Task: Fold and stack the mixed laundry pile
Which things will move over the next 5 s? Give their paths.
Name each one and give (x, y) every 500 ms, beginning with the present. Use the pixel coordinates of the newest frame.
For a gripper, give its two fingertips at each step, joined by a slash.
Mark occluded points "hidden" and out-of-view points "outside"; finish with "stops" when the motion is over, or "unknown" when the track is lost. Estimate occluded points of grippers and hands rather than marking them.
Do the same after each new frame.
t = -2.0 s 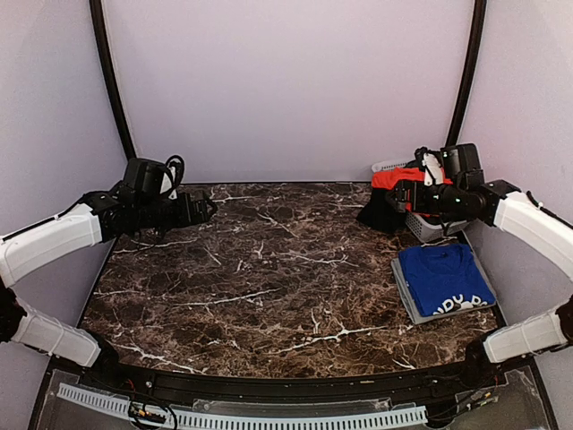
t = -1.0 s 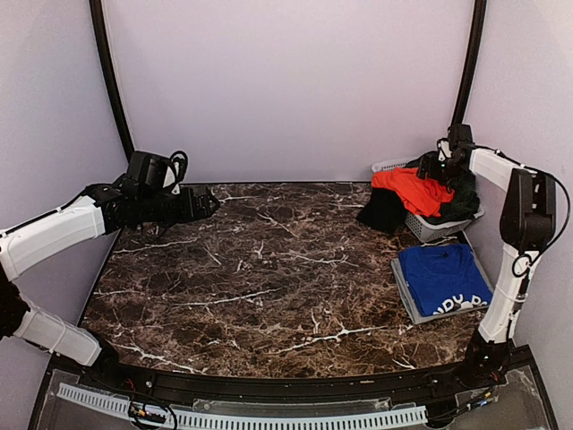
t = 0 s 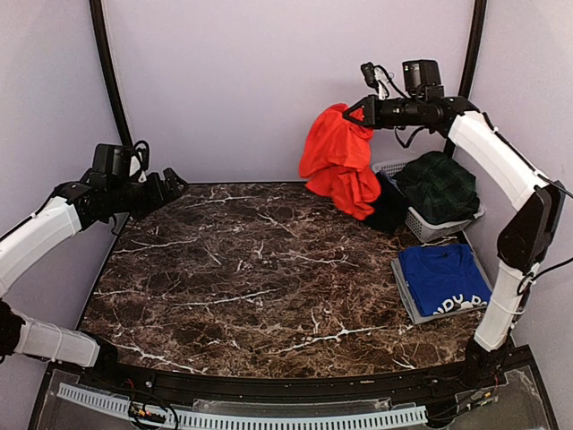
red t-shirt: (341, 161) (299, 207) (257, 253) (222, 291) (224, 289) (224, 289) (229, 283) (236, 274) (247, 262) stops
robot's left gripper: (161, 203)/(188, 186) (156, 203)/(181, 186) (158, 248)/(181, 234) (152, 267)/(176, 247) (156, 282)/(179, 262) (161, 285)/(179, 268) (173, 268)/(173, 268) (182, 197)/(183, 197) (196, 172)/(207, 165) (164, 245)/(183, 229) (173, 303)/(189, 290)
robot's right gripper: (343, 116)/(343, 116) (300, 162)/(311, 165) (270, 239)/(284, 235) (211, 293)/(226, 279) (196, 340)/(207, 317) (201, 331)/(208, 317) (208, 308)/(209, 307) (302, 229)/(303, 229) (335, 265)/(336, 265) (337, 270)/(337, 269) (337, 258)/(338, 258)

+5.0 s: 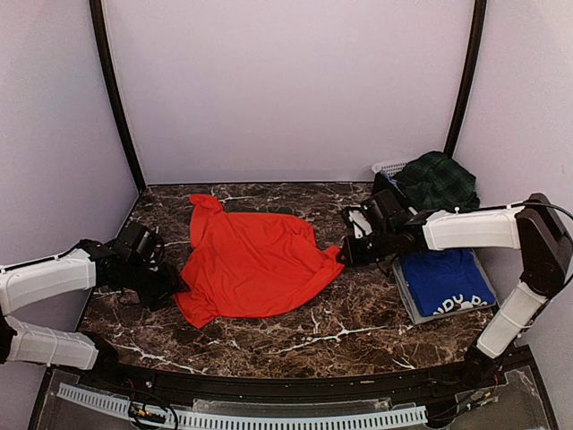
red t-shirt: (250, 262) (252, 261) (238, 244) (244, 242) (245, 242) (246, 246) (252, 254) (260, 258) stops
robot's left gripper: (172, 302)/(189, 288) (183, 284)/(183, 284) (171, 220)/(171, 220) (169, 236)/(186, 225) (171, 284)/(185, 274) (181, 269)/(181, 269) (166, 287)/(166, 287) (204, 225)/(211, 217) (163, 251)/(181, 235) (167, 270)/(184, 259) (164, 255)/(180, 246)
robot's right gripper: (337, 259)/(338, 259) (345, 248)/(346, 248) (340, 209)/(340, 209) (341, 232)/(341, 232) (342, 239)/(342, 239) (342, 236)/(343, 236) (352, 262)/(352, 262) (349, 271)/(349, 271) (356, 255)/(370, 254) (351, 277)/(359, 275) (361, 290)/(362, 290)

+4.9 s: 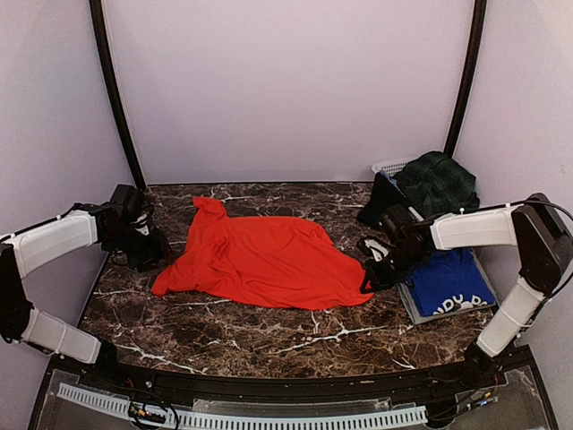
red t-shirt: (261, 261) (261, 256) (260, 251) (266, 261) (271, 269) (271, 269) (270, 269) (264, 262) (249, 248) (245, 251) (248, 267)
robot's left gripper: (161, 266)/(175, 257) (187, 254)/(201, 247) (174, 224)/(175, 223) (167, 263)/(178, 259) (198, 250)/(210, 246) (217, 249)/(229, 246) (218, 249)/(229, 248) (218, 231)/(218, 231) (163, 159)/(163, 159) (145, 212)/(145, 212) (144, 222)/(144, 222)
robot's right gripper: (361, 291)/(362, 291) (362, 287)/(363, 287) (365, 262)/(366, 262) (373, 256)/(374, 256) (375, 270)/(375, 270) (374, 269)/(375, 268) (374, 268)/(375, 268) (374, 266)/(375, 266) (377, 226)/(378, 226) (353, 295)/(369, 291) (341, 322)/(350, 317)

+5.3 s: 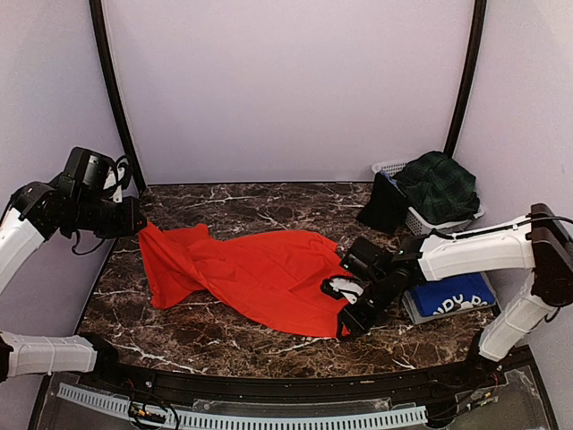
red t-shirt: (250, 276) (250, 276) (245, 271) (228, 228) (253, 215) (272, 155) (264, 151) (257, 188) (250, 228) (246, 253) (248, 264)
robot's left gripper: (145, 223)/(145, 223) (144, 222)/(144, 222) (142, 218)/(142, 218) (96, 124)/(97, 123) (101, 110)/(101, 110) (155, 90)/(155, 90) (132, 111)/(132, 111) (147, 215)/(147, 215) (142, 250)/(142, 250) (129, 299)/(135, 293) (128, 274)/(138, 264)
robot's right gripper: (338, 339)/(348, 331) (338, 343)/(348, 333) (346, 310)/(347, 309) (371, 153)/(372, 153) (387, 115)/(388, 114) (363, 69)/(364, 69) (346, 100)/(346, 99) (329, 212)/(330, 212) (334, 255)/(335, 255) (352, 286)/(362, 284) (344, 271)/(364, 266)

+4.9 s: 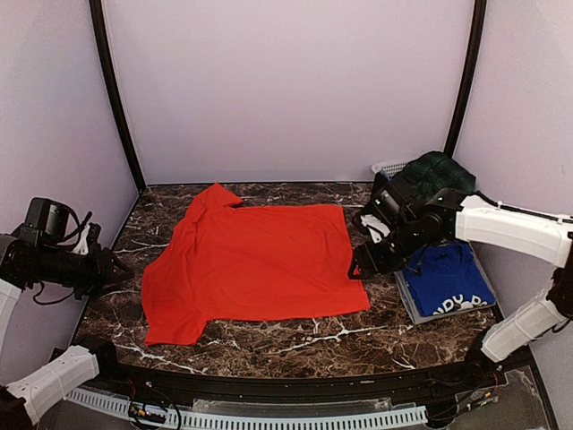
robot's left gripper: (124, 283)/(134, 274) (170, 182)/(173, 179) (183, 212)/(183, 212) (183, 224)/(183, 224) (155, 229)/(155, 229) (147, 228)/(154, 220) (171, 239)/(182, 232) (177, 240)/(188, 233) (158, 231)/(172, 220) (149, 285)/(163, 272) (142, 305)/(155, 292)
robot's right gripper: (349, 276)/(370, 271) (324, 207)/(340, 205) (314, 213)/(327, 212) (315, 219)/(327, 219) (322, 224)/(334, 224) (326, 221)/(340, 221) (313, 243)/(326, 241) (315, 243)/(328, 242) (325, 248)/(340, 243) (358, 294)/(375, 290) (359, 296)/(368, 295)

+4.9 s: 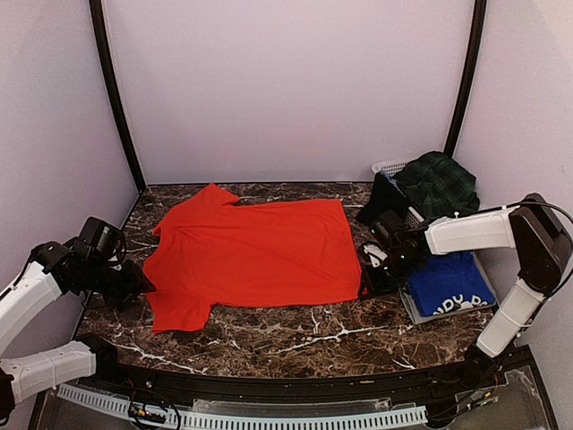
red t-shirt: (245, 255) (245, 255) (246, 255) (246, 255) (245, 255) (247, 254) (250, 248) (251, 244) (251, 243) stops
robot's left gripper: (142, 302)/(156, 289) (147, 325)/(160, 313) (155, 330)/(163, 323) (156, 312)/(156, 312) (148, 303)/(149, 303) (153, 269)/(153, 269) (173, 240)/(173, 240) (189, 226)/(189, 226) (183, 225)/(184, 225) (186, 221)/(187, 221) (189, 215)/(190, 215)
robot's right gripper: (359, 296)/(369, 295) (360, 297)/(361, 297) (360, 297)/(361, 297) (362, 287)/(362, 287) (367, 289)/(367, 288) (365, 275)/(366, 275) (366, 261)/(367, 261) (360, 252)/(361, 252) (359, 247)/(359, 247) stops

